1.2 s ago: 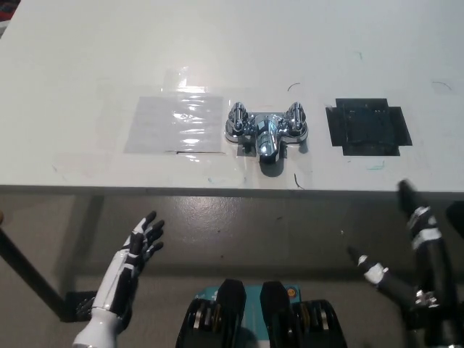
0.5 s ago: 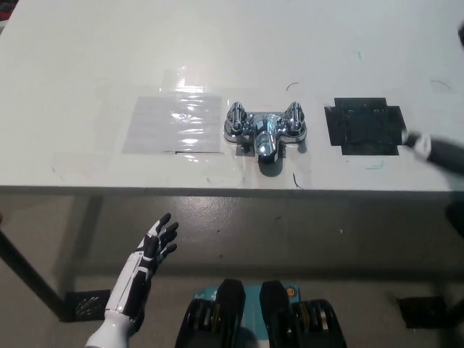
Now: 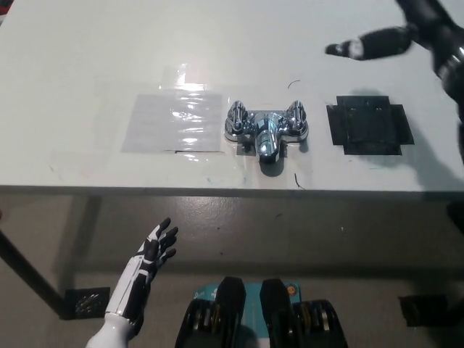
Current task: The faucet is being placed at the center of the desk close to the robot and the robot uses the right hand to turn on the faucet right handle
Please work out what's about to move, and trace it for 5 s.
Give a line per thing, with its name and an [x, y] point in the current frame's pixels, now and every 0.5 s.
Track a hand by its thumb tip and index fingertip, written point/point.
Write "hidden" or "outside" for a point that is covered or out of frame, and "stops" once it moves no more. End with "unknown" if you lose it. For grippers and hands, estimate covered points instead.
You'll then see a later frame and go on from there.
chrome faucet lever handle: [297, 114] [298, 114] [299, 114] [297, 114] [297, 114] [297, 114] [297, 114] [297, 114] [299, 114] [305, 114] [311, 112]
left robot hand: [154, 241]/[168, 219] [157, 243]/[171, 221] [161, 243]/[174, 220] [163, 243]/[175, 217] [162, 242]/[175, 217] [162, 241]/[175, 217] [162, 241]/[175, 215] [162, 238]/[175, 213] stops
right robot hand: [326, 50]/[377, 0] [294, 63]/[295, 0] [290, 71]/[285, 9] [294, 103]/[287, 45] [292, 109]/[286, 49] [292, 115]/[286, 55] [290, 124]/[283, 67] [288, 128]/[286, 77] [288, 128]/[294, 76] [296, 124]/[310, 74] [311, 127]/[326, 83]

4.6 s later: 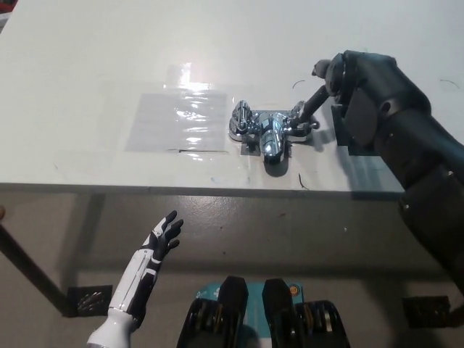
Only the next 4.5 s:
chrome faucet lever handle: [307, 115] [312, 111] stops
left robot hand: [162, 237]/[175, 211] [162, 237]/[175, 211] [163, 238]/[176, 212] [164, 239]/[176, 213] [163, 239]/[176, 214] [166, 233]/[177, 209] [170, 222]/[181, 197] [172, 214]/[182, 190] [169, 209]/[181, 184] [164, 205]/[175, 180]
right robot hand: [298, 123]/[313, 74] [315, 128]/[329, 86] [330, 132]/[342, 84] [358, 113]/[374, 66] [416, 20]/[457, 0] [426, 51]/[463, 0] [433, 95]/[463, 33] [421, 148]/[463, 81] [390, 188]/[450, 125] [354, 222]/[395, 162]

